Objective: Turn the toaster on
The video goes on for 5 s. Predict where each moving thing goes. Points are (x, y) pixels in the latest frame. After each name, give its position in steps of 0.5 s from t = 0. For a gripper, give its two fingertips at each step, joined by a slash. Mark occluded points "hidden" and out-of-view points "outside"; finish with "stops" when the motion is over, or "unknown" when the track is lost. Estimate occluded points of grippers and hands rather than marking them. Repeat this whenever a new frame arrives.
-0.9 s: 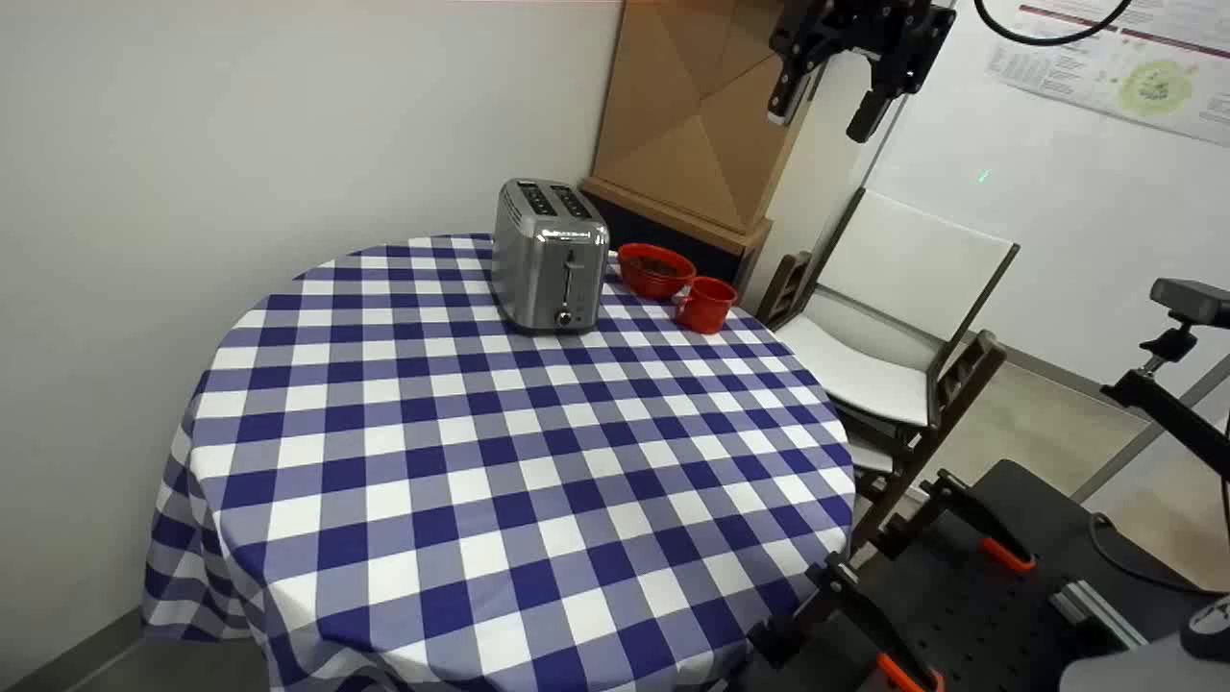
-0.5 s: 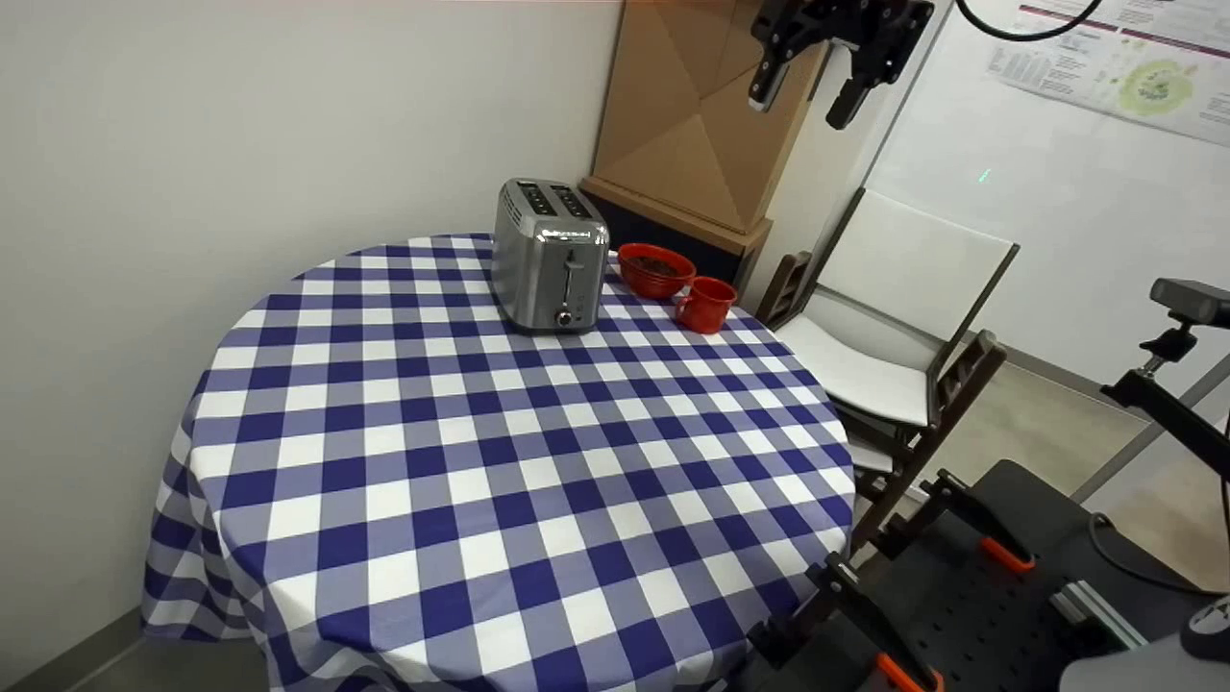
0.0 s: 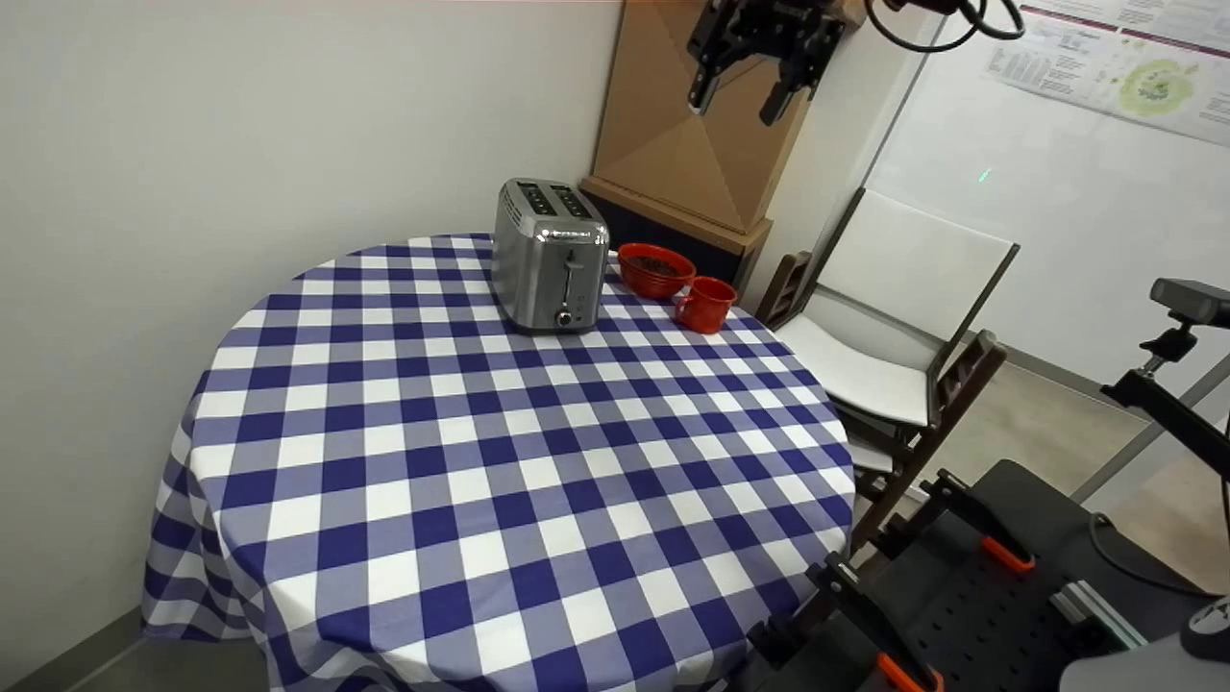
toaster lever: (575, 265) (575, 265) (575, 265) (575, 265) (574, 269) (573, 273) (571, 287) (569, 303) stops
gripper: (762, 121)/(698, 112) (676, 157)/(646, 156) (616, 190)/(616, 190) (582, 218)/(582, 218) (574, 238)/(574, 238) (577, 267)/(576, 267) (574, 282)/(574, 283) (570, 297)/(569, 297) (567, 295)/(567, 295) (570, 257)/(570, 257) (604, 218)/(604, 219)

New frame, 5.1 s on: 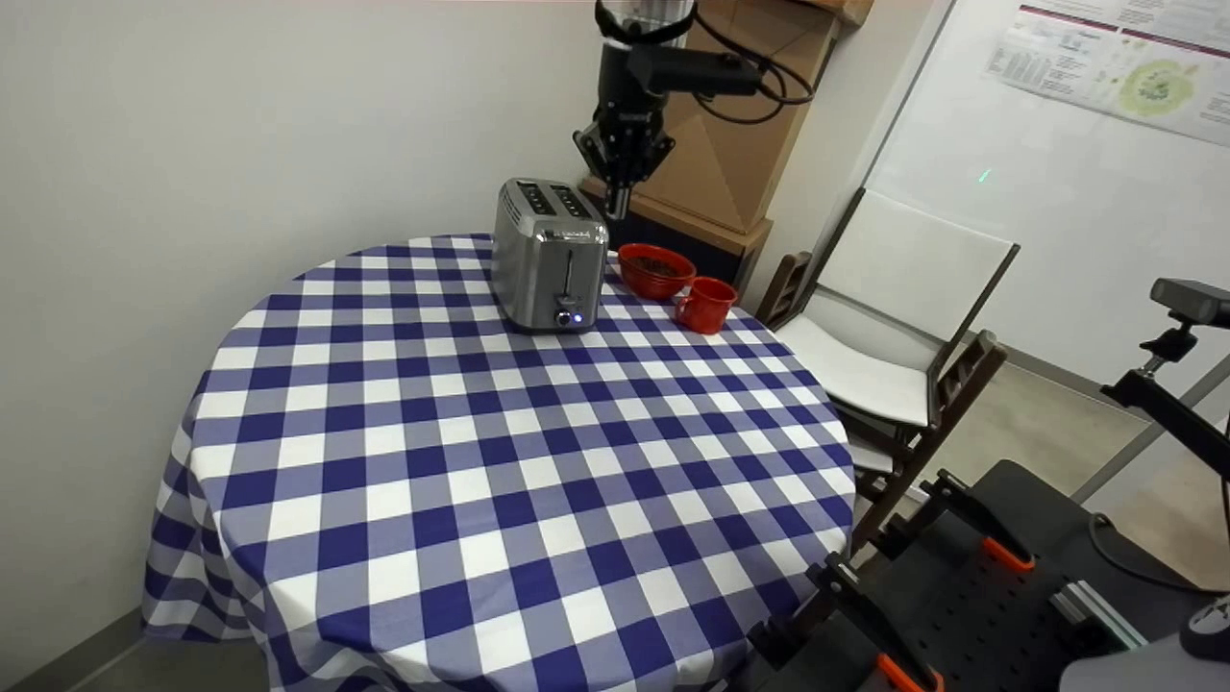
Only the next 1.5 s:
gripper: (616, 215)/(616, 215) (686, 212)/(666, 214) (742, 205)/(689, 209) (752, 201)/(690, 205)

